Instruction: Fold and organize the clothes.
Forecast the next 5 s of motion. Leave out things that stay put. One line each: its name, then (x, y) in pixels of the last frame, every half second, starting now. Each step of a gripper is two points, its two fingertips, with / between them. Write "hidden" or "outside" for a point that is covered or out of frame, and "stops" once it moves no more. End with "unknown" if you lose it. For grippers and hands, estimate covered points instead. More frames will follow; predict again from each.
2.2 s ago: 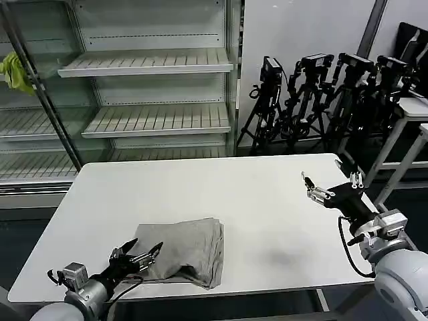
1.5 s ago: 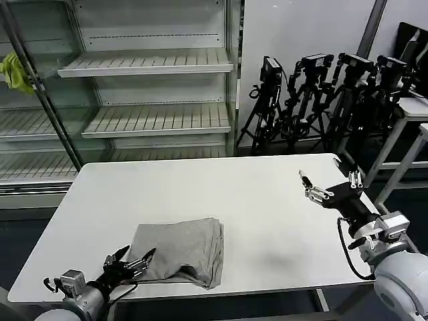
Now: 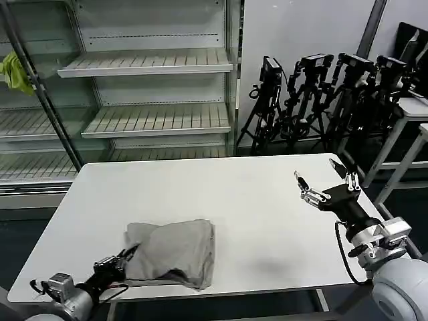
folded grey shirt: (170, 253) (112, 238) (55, 223) (54, 220) (89, 224) (117, 231) (140, 236) (150, 237) stops
robot's left gripper: (139, 244)/(140, 244) (92, 233)/(94, 233) (16, 206)/(18, 207) (23, 193)/(25, 194) (99, 209)/(101, 210) (142, 216)/(144, 217) (159, 215)/(183, 226) (175, 208)/(200, 217) (143, 200)/(170, 208) (110, 203)/(139, 208) (100, 209)/(130, 212)
robot's right gripper: (299, 171)/(328, 160) (292, 166)/(321, 155) (285, 162)/(314, 152) (288, 163)/(317, 153) (297, 168)/(327, 158) (297, 176)/(326, 166) (295, 181)/(324, 172) (292, 184)/(321, 175) (260, 206)/(284, 195) (223, 246)/(244, 232) (199, 249)/(221, 237)

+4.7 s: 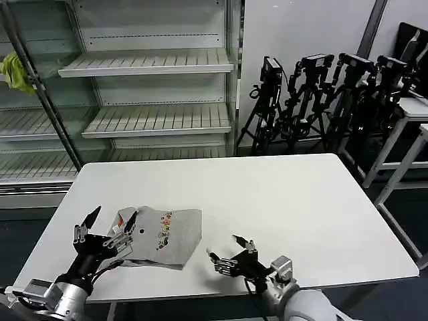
folded grey shirt: (151, 237) (151, 237) (152, 237) (162, 234) (191, 232) (219, 226) (223, 227) stops
robot's left gripper: (103, 205)/(134, 209) (96, 210)/(127, 213) (89, 210)/(120, 213) (90, 210)/(122, 213) (96, 209)/(127, 211) (104, 207)/(133, 210) (109, 207)/(138, 209) (113, 199)/(142, 201) (103, 172)/(133, 179) (93, 154)/(123, 161) (98, 153)/(128, 161)
robot's right gripper: (214, 248)/(235, 235) (192, 246)/(213, 235) (185, 241)/(186, 241) (189, 239)/(189, 239) (219, 234)/(219, 234) (247, 223)/(249, 222) (254, 224)/(275, 214) (282, 216)/(305, 204) (302, 167)/(332, 157) (326, 150)/(363, 142) (328, 148)/(365, 140)

